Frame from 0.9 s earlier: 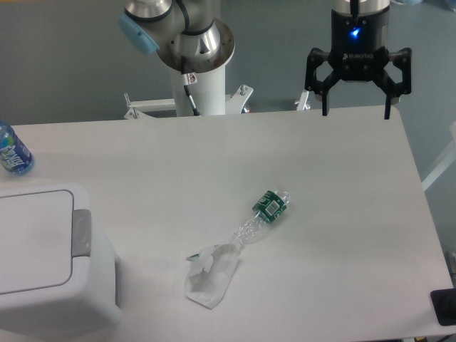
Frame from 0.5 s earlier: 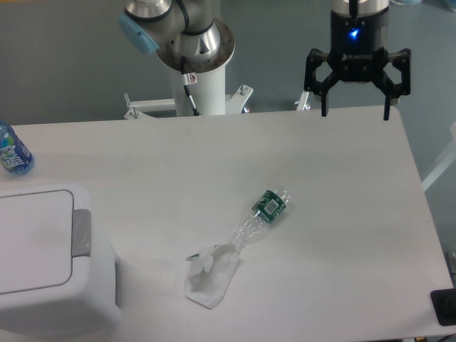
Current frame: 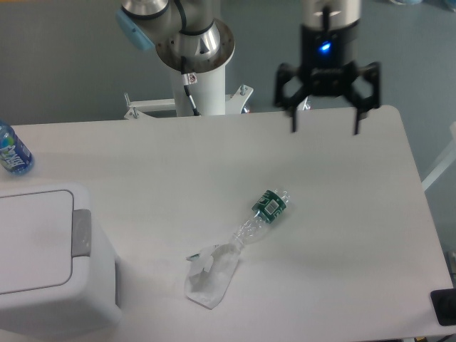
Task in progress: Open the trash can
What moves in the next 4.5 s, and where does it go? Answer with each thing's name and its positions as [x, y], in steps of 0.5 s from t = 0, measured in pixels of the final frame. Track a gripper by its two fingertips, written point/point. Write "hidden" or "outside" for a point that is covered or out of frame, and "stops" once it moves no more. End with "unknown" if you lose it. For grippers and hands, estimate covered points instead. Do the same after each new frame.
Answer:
gripper: [355, 130]/[298, 128] [250, 181]/[193, 179] [173, 215]/[111, 212] [143, 224]/[83, 219] [143, 232]/[84, 227] [143, 235]/[85, 231] [142, 237]/[83, 233] [142, 238]/[84, 234] stops

